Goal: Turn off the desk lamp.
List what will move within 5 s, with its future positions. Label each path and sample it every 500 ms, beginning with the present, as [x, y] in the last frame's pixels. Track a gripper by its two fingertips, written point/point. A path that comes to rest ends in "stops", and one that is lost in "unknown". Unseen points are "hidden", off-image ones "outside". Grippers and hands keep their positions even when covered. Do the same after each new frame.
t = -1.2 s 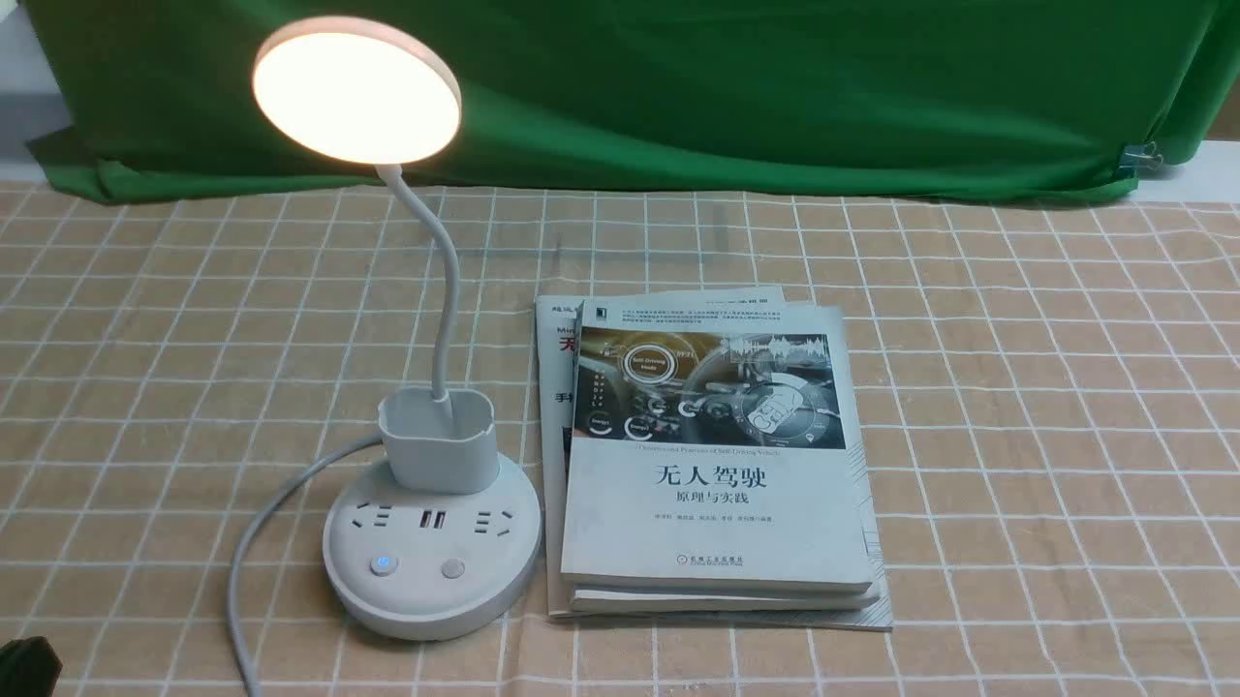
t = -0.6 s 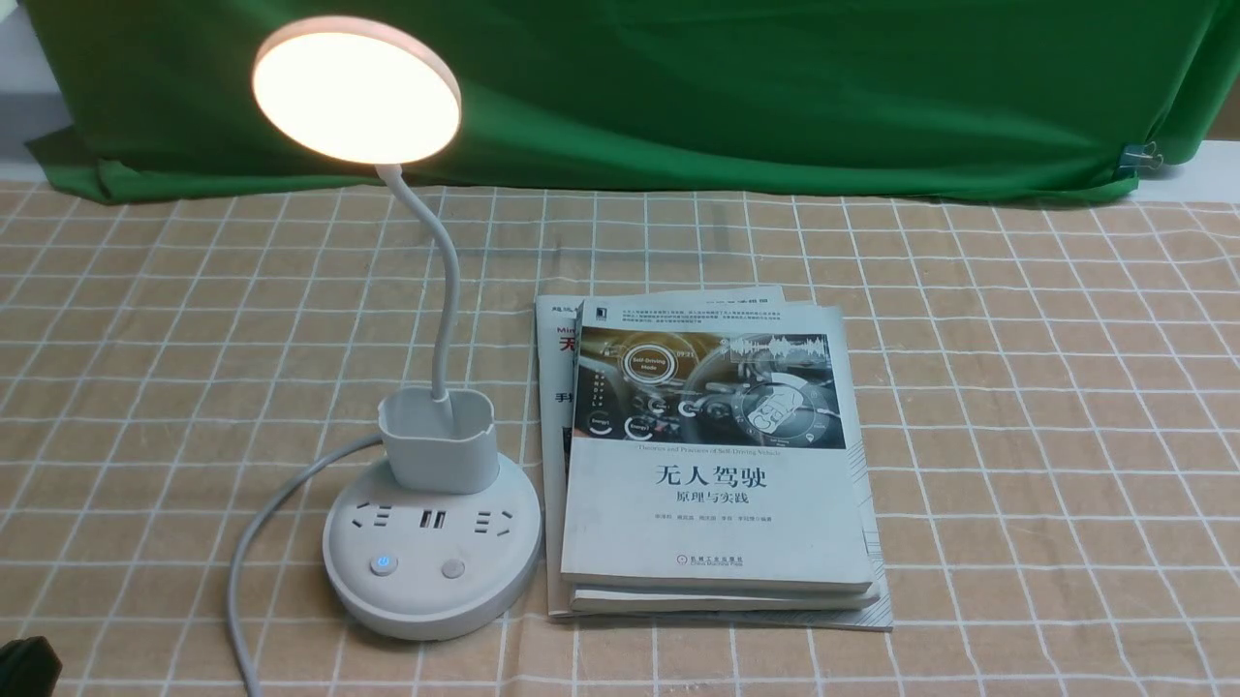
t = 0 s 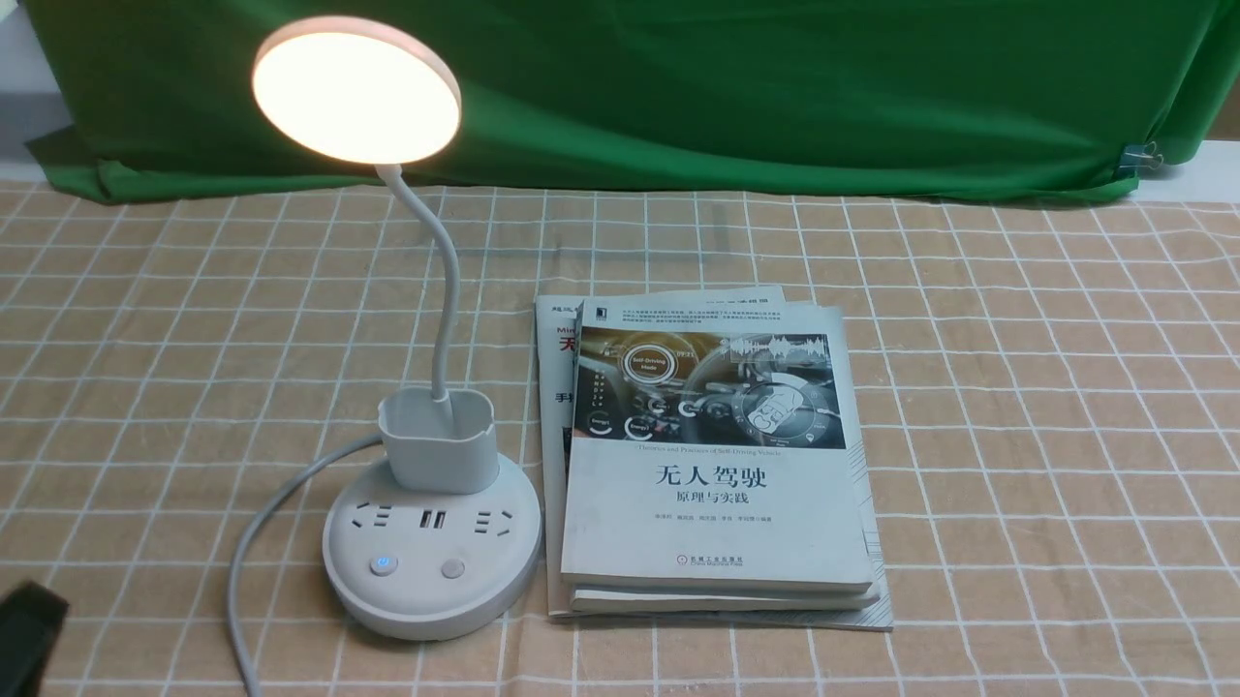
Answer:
robot's left gripper: [13, 615]/[15, 614] [49, 569]/[51, 568] [186, 579]/[189, 579] [442, 535]/[444, 536] [460, 570]/[463, 571] [468, 594]/[470, 595] [464, 549]/[466, 550] [464, 592]/[466, 593] [460, 559]/[462, 560] [466, 596]/[468, 596] [452, 554]/[455, 555]

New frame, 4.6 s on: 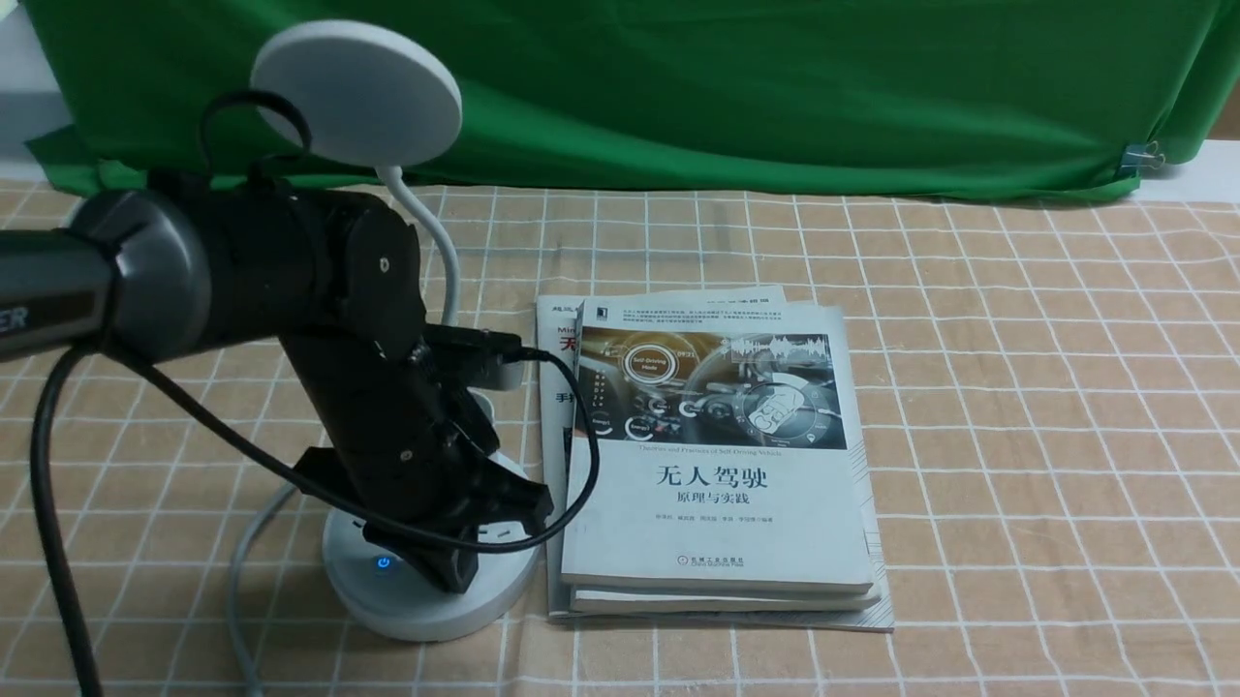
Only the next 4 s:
robot's left gripper: [466, 595]/[468, 596] [441, 551]/[444, 552] [290, 537]/[293, 538] [219, 613]/[222, 614] [126, 607]/[129, 608] [5, 665]/[9, 665] [11, 675]/[15, 675] stops

